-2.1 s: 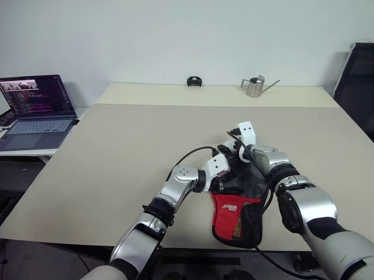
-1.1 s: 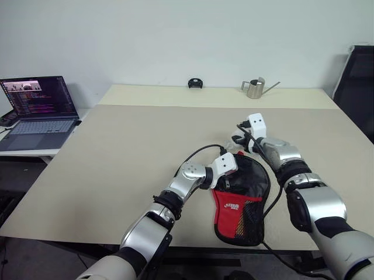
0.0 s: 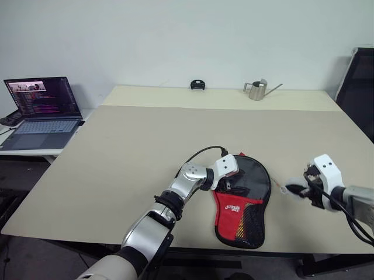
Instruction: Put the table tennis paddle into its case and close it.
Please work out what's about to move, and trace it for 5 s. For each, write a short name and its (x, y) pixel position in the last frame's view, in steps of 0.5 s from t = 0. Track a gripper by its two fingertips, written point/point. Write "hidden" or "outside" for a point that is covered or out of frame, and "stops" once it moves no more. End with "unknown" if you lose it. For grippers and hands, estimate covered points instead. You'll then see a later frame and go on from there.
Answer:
red and black paddle case: (243, 200) (244, 205) (246, 211) (245, 210) (243, 208) (241, 207) (238, 205) (229, 198) (228, 198) (231, 199) (233, 199)
white plush zipper charm: (297, 188) (295, 234) (288, 247) (279, 244) (284, 242) (283, 240) (280, 238) (273, 234) (269, 233) (273, 234) (274, 235)
left gripper: (249, 191)/(244, 175) (252, 194)/(246, 176) (253, 197)/(246, 180) (252, 196)/(246, 178) (238, 188)/(235, 171) (219, 178)/(215, 162) (212, 178)/(207, 162) (213, 180)/(207, 163) (215, 180)/(210, 164) (227, 181)/(223, 164) (236, 189)/(233, 172)
right gripper: (285, 186)/(293, 183) (281, 235)/(290, 228) (275, 245)/(284, 235) (270, 215)/(279, 205) (268, 178)/(278, 172) (260, 176)/(268, 171) (256, 170)/(261, 167) (240, 159)/(244, 155) (236, 155)/(242, 151) (245, 144)/(253, 138) (266, 184)/(274, 175)

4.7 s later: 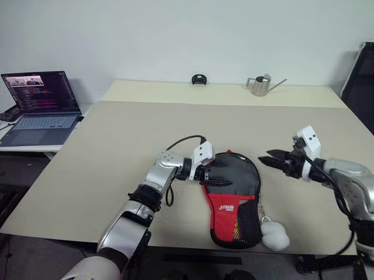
red and black paddle case: (233, 199) (233, 199) (233, 199) (233, 199) (233, 200) (233, 200) (233, 201) (233, 203) (232, 205) stops
white plush zipper charm: (275, 236) (274, 235) (274, 235) (273, 235) (280, 228) (286, 221) (291, 220) (287, 266) hidden (255, 279) (251, 277)
left gripper: (233, 183)/(228, 165) (238, 194)/(237, 177) (240, 194)/(239, 176) (240, 193)/(238, 176) (239, 195)/(238, 177) (238, 196)/(237, 179) (238, 197)/(238, 181) (238, 200)/(238, 183) (237, 202)/(237, 186) stops
right gripper: (258, 157)/(266, 151) (272, 201)/(279, 191) (265, 234)/(279, 213) (261, 236)/(275, 219) (268, 228)/(280, 214) (276, 220)/(284, 209) (281, 219)/(287, 209) (281, 269)/(286, 257) (253, 279)/(259, 278) (243, 279)/(251, 274) (245, 249)/(256, 215)

